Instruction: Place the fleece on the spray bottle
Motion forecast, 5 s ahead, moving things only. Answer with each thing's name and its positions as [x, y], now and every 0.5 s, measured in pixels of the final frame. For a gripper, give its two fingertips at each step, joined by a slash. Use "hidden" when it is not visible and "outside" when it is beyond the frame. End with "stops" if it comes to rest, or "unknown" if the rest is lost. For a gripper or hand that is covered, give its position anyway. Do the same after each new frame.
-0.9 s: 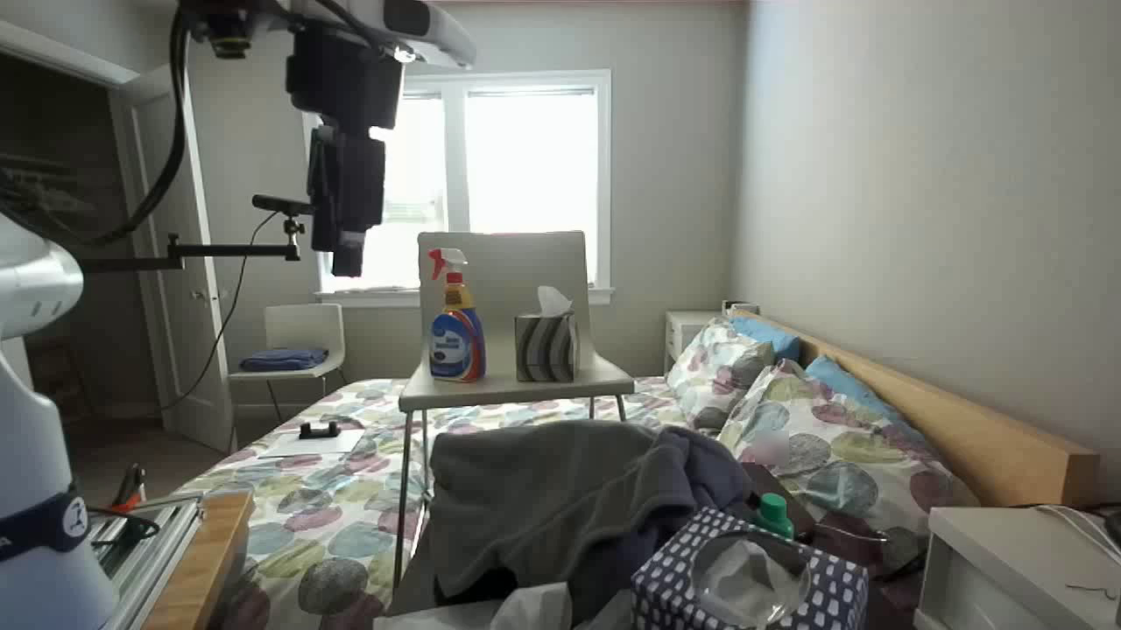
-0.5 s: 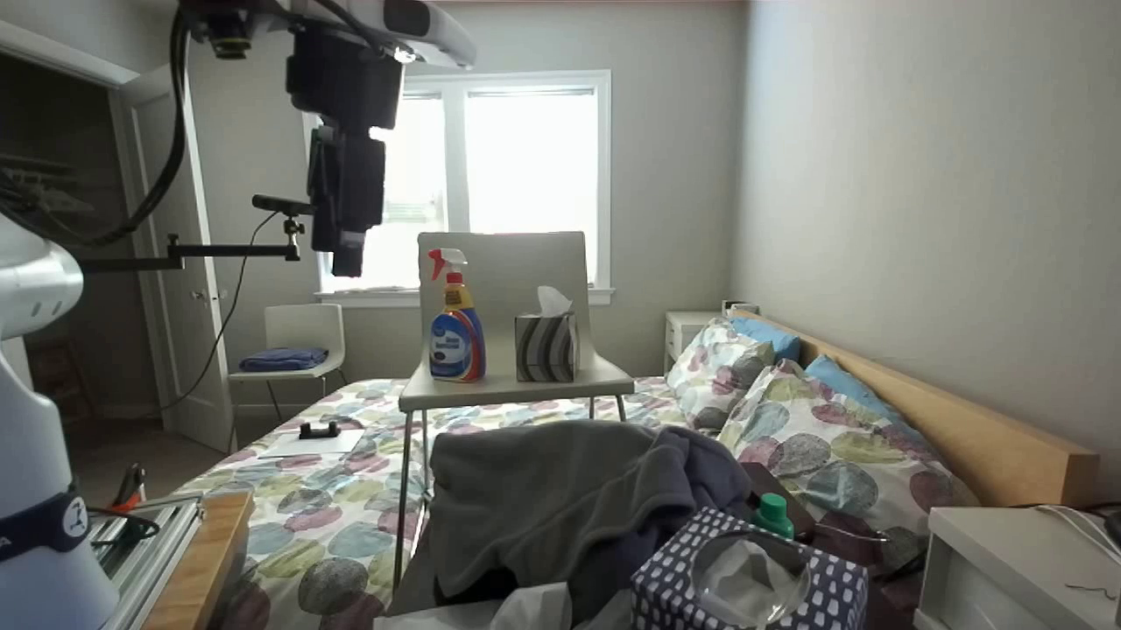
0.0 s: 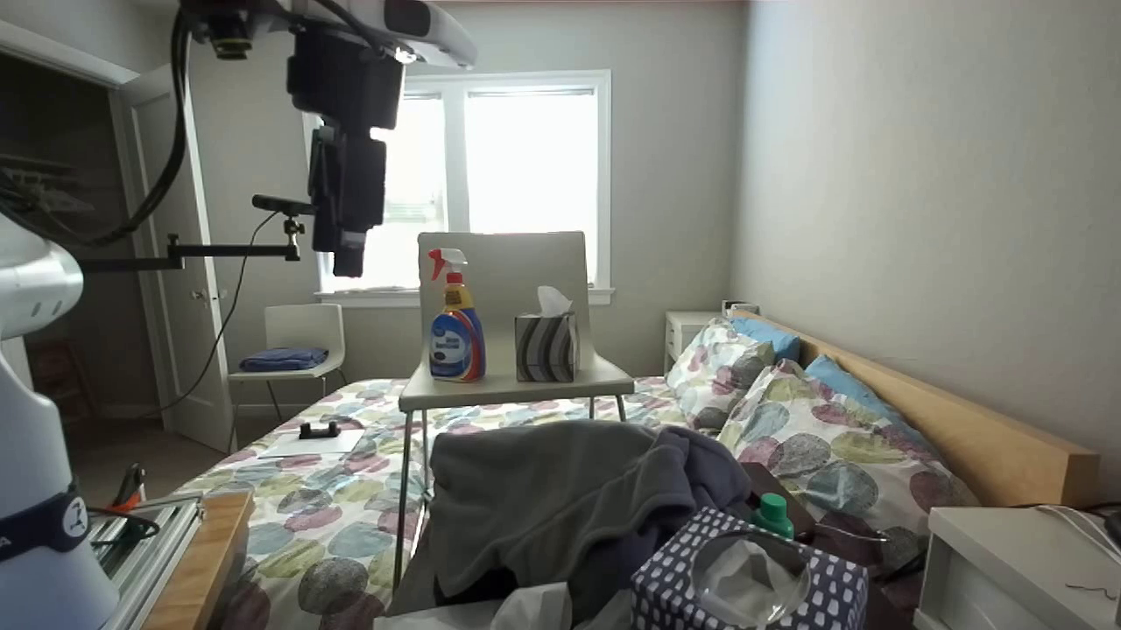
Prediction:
grey fleece jacket: [578, 508] [578, 508] [578, 508] [578, 508] [578, 508] [578, 508] [578, 507] [580, 499] [578, 467] [554, 398] [529, 329]
gripper: [346, 275]/[328, 253] [411, 326]/[400, 302] [510, 387]/[513, 362] [569, 428]/[588, 398] [575, 444]/[600, 414] [571, 445]/[597, 414] [571, 461]/[592, 443] [574, 452]/[577, 450] [566, 387]/[568, 386] [542, 255]/[543, 253] [515, 208]/[516, 206]

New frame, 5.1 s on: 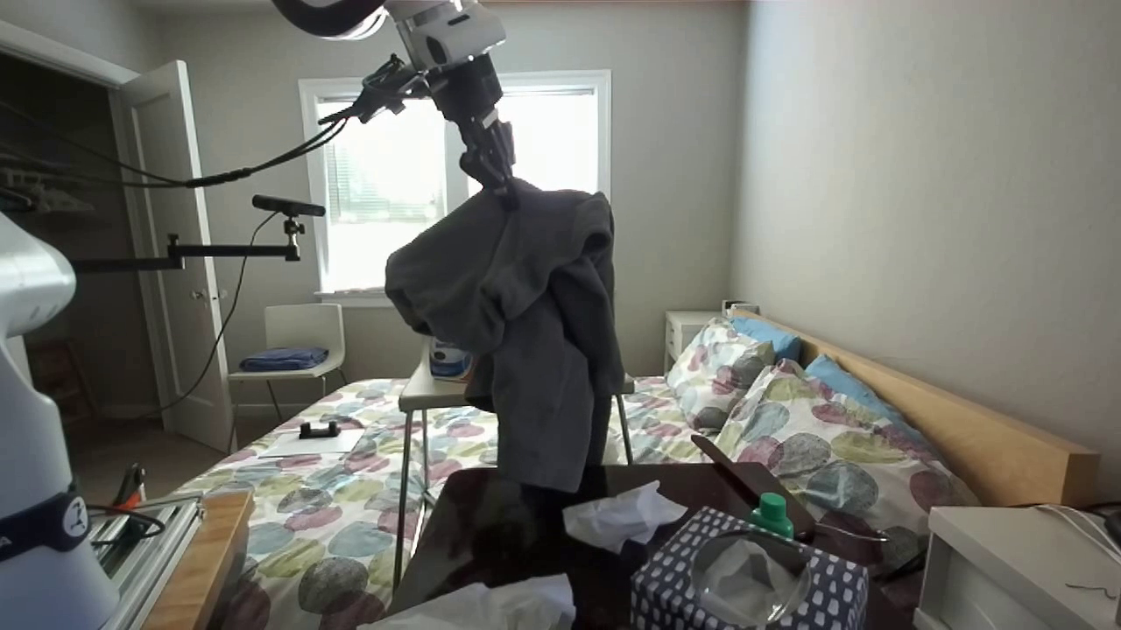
grey fleece jacket: [526, 320] [514, 302] [466, 257] [462, 260] [466, 272] [460, 294] [459, 311] stops
gripper: [515, 209]/[516, 207] [501, 190]/[502, 189] [448, 147]/[448, 146] [445, 140]/[444, 140] [447, 155]/[446, 155] [420, 190]/[419, 189] [413, 221]/[412, 221] [403, 242]/[399, 240] [427, 202]/[407, 196] [425, 154]/[403, 154] [400, 110]/[382, 118]

